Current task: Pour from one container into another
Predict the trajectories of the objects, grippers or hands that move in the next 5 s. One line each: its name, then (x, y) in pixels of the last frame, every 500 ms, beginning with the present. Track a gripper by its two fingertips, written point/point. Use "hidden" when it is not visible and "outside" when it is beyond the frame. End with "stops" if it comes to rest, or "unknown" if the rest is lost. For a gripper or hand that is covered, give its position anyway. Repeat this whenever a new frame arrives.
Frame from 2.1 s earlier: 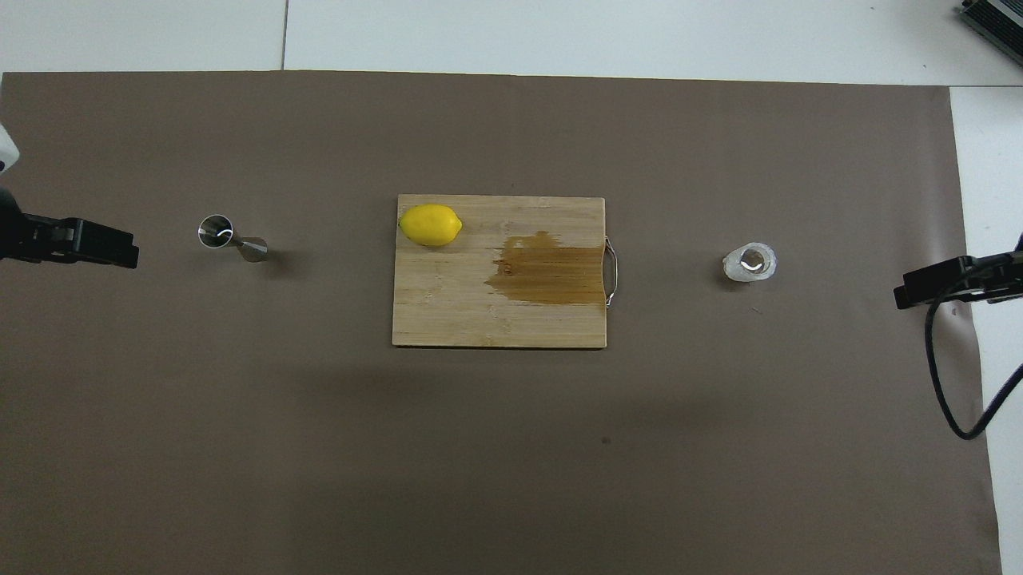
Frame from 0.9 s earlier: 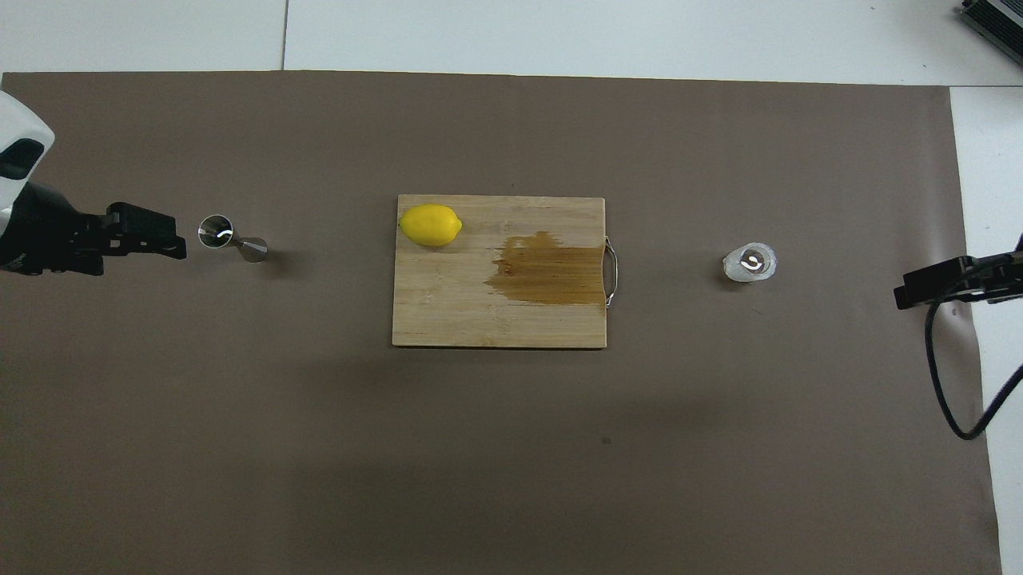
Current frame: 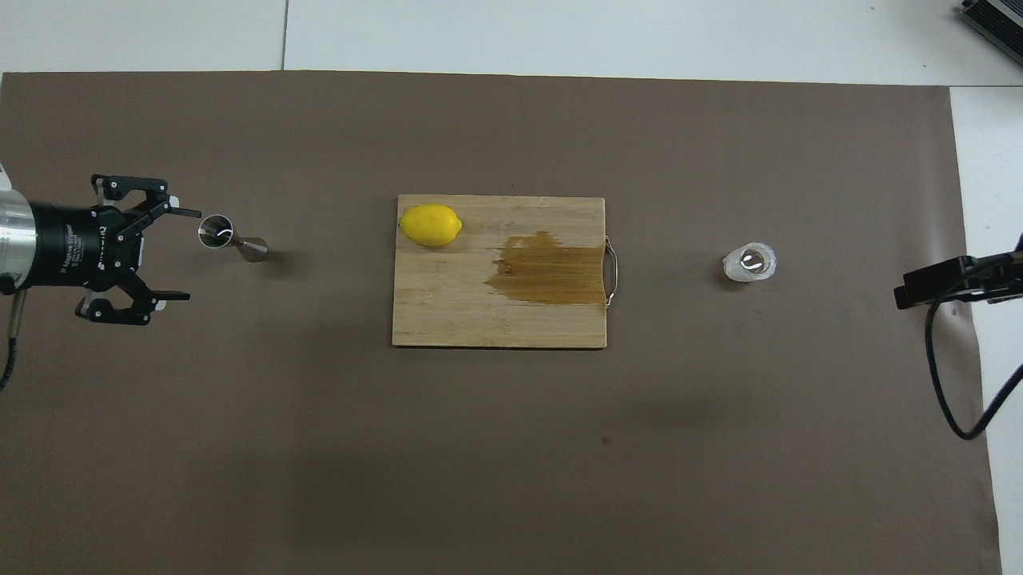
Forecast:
robot's left gripper: (190, 214)/(182, 290) (177, 204)/(210, 268) (165, 216)/(219, 257) (172, 232)/(230, 252) (171, 239)/(229, 251) (189, 237)/(246, 248) (193, 230)/(250, 247) (188, 221)/(244, 243) (188, 221)/(244, 242) (191, 219)/(238, 236) (193, 219)/(237, 235)

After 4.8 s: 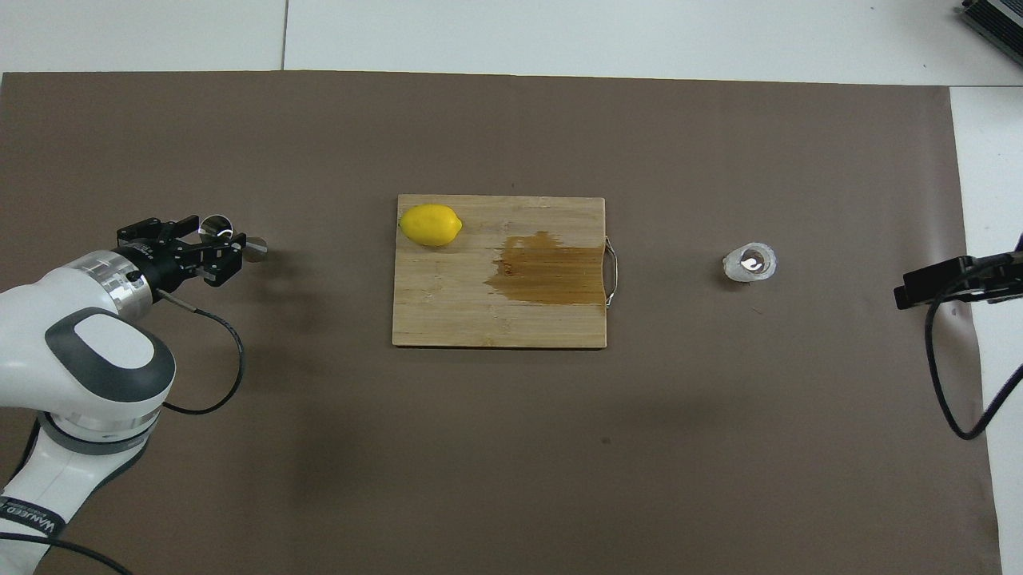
steel jigger: (230, 238) (230, 238) (230, 238) (240, 222) (270, 208) (360, 213) (463, 231) (529, 246) (558, 258) (573, 270) (576, 273)
robot's left gripper: (192, 219)/(237, 235) (196, 220)/(236, 234) (203, 221)/(233, 232) (209, 209)/(238, 222) (238, 183)/(266, 203) (337, 182)/(362, 209) (460, 205)/(484, 236) (521, 219)/(543, 251) (555, 228)/(575, 258) (574, 251)/(592, 280) (574, 255)/(591, 284)

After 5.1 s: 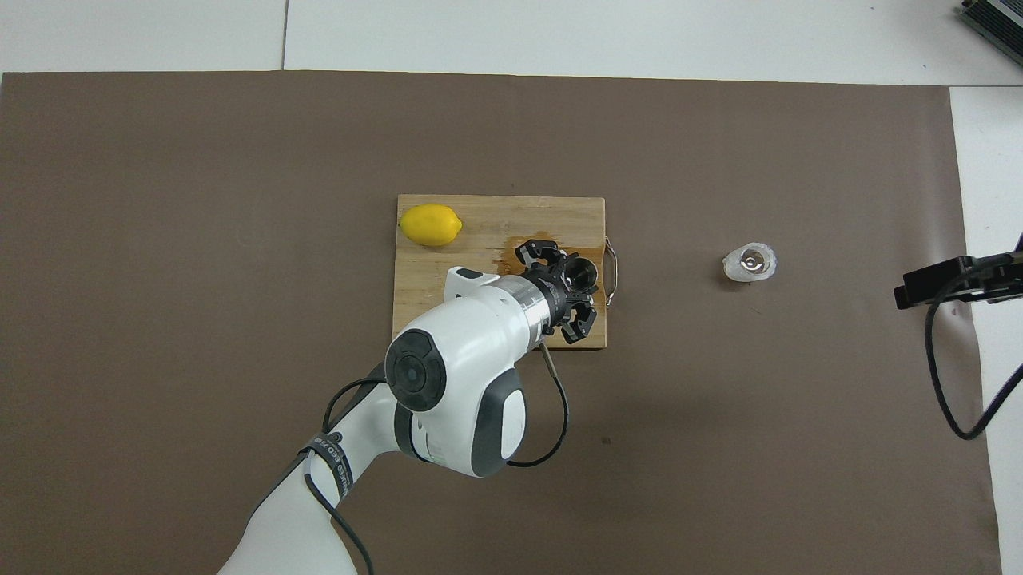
robot's left gripper: (574, 255)/(591, 284) (573, 254)/(592, 286) (562, 241)/(594, 295) (533, 210)/(569, 269) (479, 170)/(506, 238) (403, 145)/(405, 220) (298, 136)/(291, 211) (262, 152)/(230, 216) (257, 186)/(198, 227) (208, 242)/(131, 250) (159, 273)/(76, 270)

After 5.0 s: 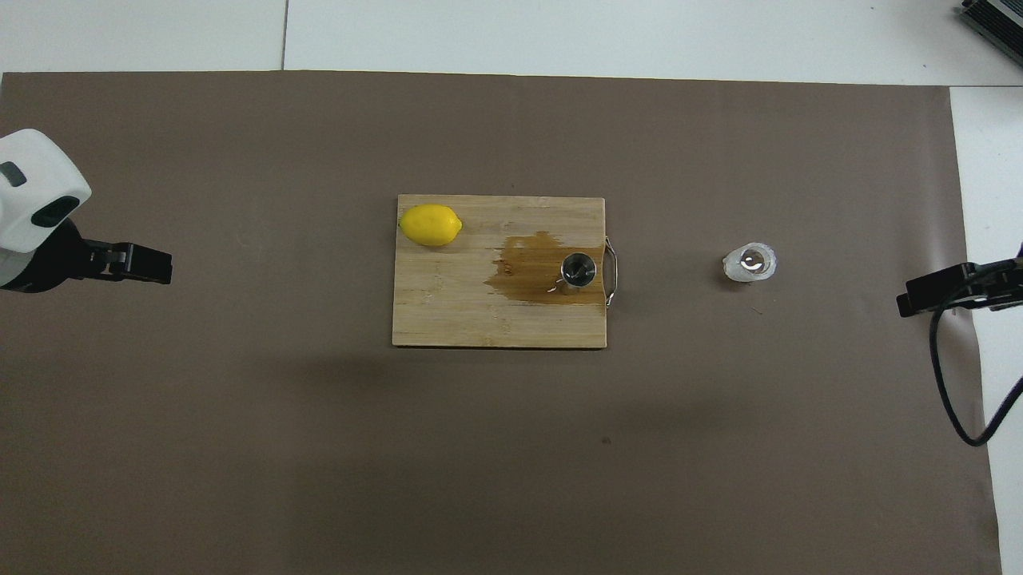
small clear glass: (750, 262) (750, 262) (750, 262) (750, 262) (750, 262) (750, 262) (749, 262) (747, 264) (738, 257) (710, 243) (677, 250)
robot's left gripper: (159, 273)/(76, 270) (129, 272)/(38, 267) (132, 274)/(41, 268) (138, 276)/(47, 269) (134, 282)/(43, 280) stops
robot's right gripper: (990, 300)/(906, 305) (969, 252)/(902, 287) (890, 223)/(858, 270) (819, 220)/(802, 271) (771, 239)/(763, 290) (753, 242)/(749, 293) (748, 240)/(744, 291) (740, 250)/(737, 281) (731, 249)/(729, 277) (701, 231)/(698, 262) (665, 245)/(662, 277)

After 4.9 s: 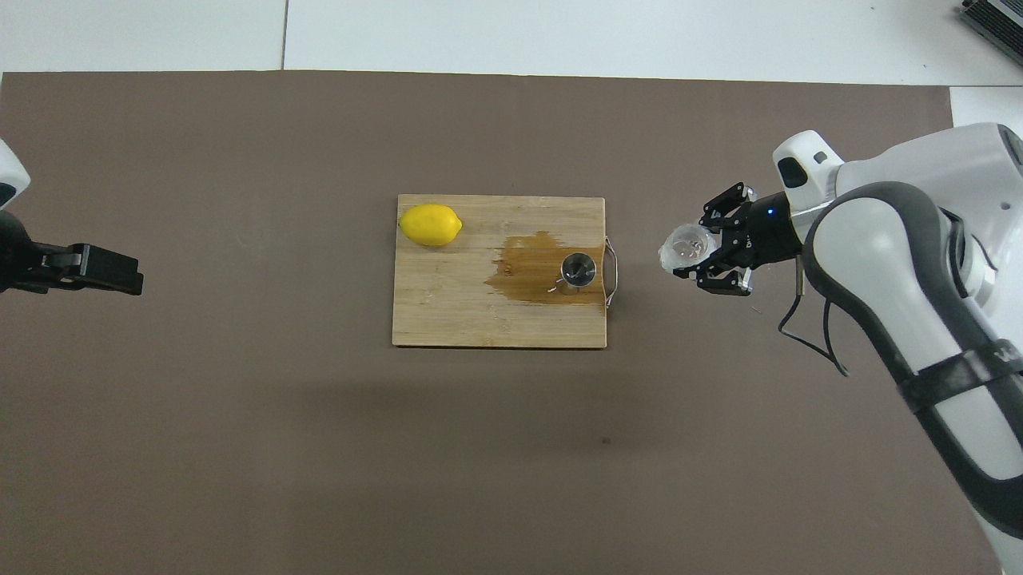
small clear glass: (686, 248) (655, 256) (630, 253) (621, 254) (616, 254) (607, 257) hidden hidden hidden (599, 260) (599, 259)
robot's right gripper: (677, 240)/(674, 272) (652, 245)/(648, 278) (632, 239)/(629, 273) (628, 239)/(626, 274) (625, 237)/(625, 271) (618, 235)/(619, 270) (613, 234)/(615, 269) stops

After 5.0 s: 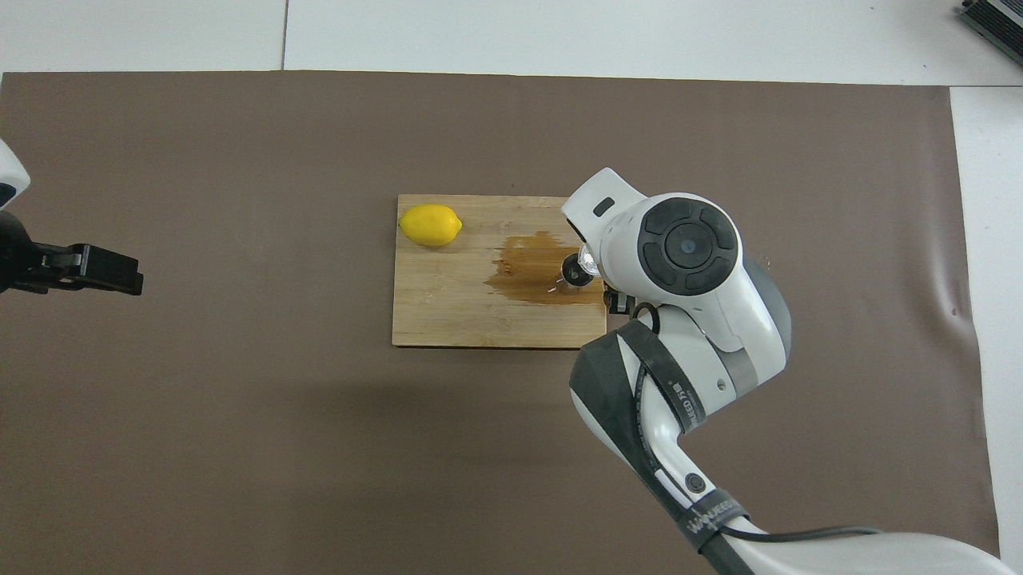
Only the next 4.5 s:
small clear glass: (599, 259) (619, 244) (683, 227) (745, 243) (746, 249) stops
robot's right gripper: (612, 236)/(610, 271) (631, 227)/(626, 262) (682, 214)/(678, 247) (738, 229)/(735, 261) (740, 236)/(736, 265) (744, 232)/(737, 276) (757, 219)/(744, 273) (798, 230)/(769, 278) (861, 278)/(805, 306) (982, 313)/(895, 308)

